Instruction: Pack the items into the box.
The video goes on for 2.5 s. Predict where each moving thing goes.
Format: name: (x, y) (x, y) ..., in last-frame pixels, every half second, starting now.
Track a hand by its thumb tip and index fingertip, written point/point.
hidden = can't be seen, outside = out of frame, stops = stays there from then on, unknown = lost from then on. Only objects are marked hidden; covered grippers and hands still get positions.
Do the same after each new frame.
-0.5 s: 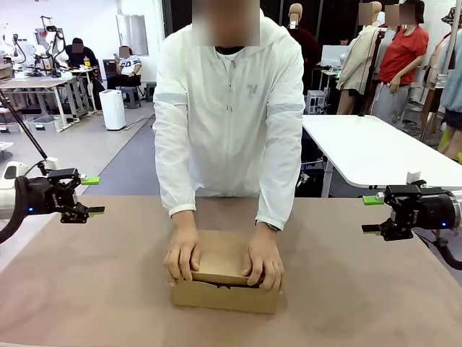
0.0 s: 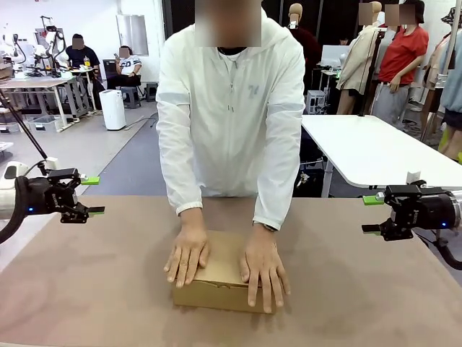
hand on the left: (203, 266)/(188, 283) (213, 247)/(199, 265) (222, 232)/(208, 252) outside outside outside
hand on the right: (245, 280)/(252, 304) (238, 253)/(246, 274) (233, 231)/(240, 249) outside outside outside

